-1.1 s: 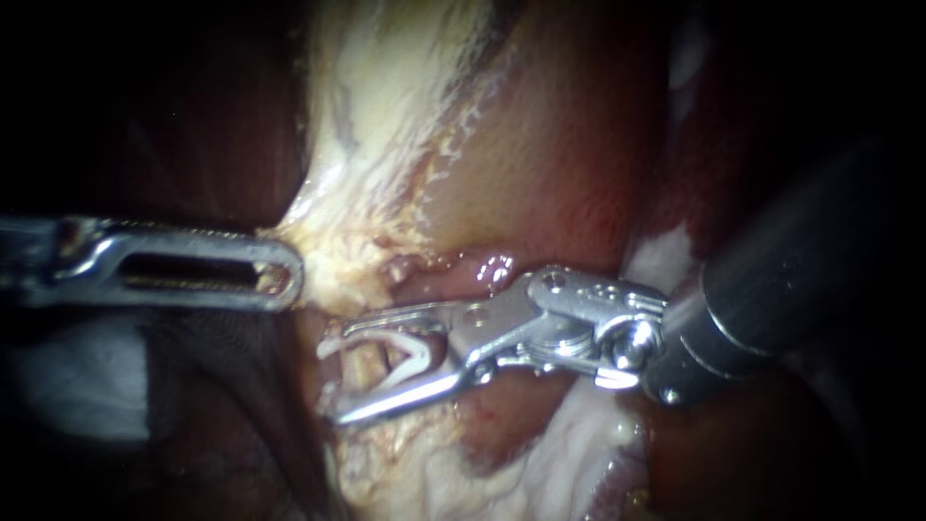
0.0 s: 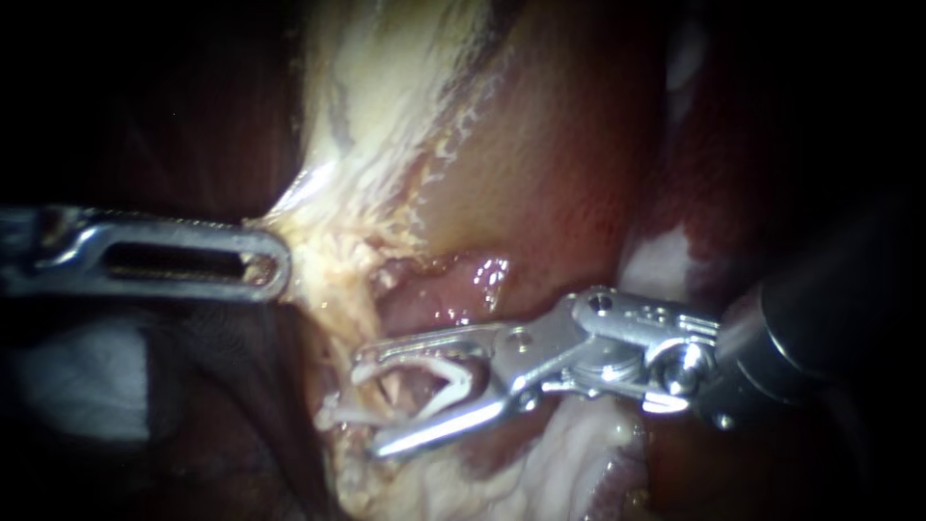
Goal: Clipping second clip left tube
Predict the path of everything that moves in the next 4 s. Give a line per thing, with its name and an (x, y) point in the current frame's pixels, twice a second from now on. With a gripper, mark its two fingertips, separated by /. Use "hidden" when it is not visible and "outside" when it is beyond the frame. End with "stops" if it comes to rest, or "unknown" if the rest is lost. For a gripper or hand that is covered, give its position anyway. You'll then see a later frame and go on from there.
white surgical clip: (417, 392) (435, 402) (428, 393) (413, 396) (397, 402) (378, 413) (359, 424) (342, 428) (333, 428)
right gripper: (357, 356)/(375, 452) (377, 367)/(392, 468) (374, 353)/(381, 457) (358, 355)/(361, 458) (341, 363)/(341, 465) (324, 375)/(323, 476) (308, 387)/(305, 488) (292, 406)/(289, 467) (284, 420)/(281, 440)

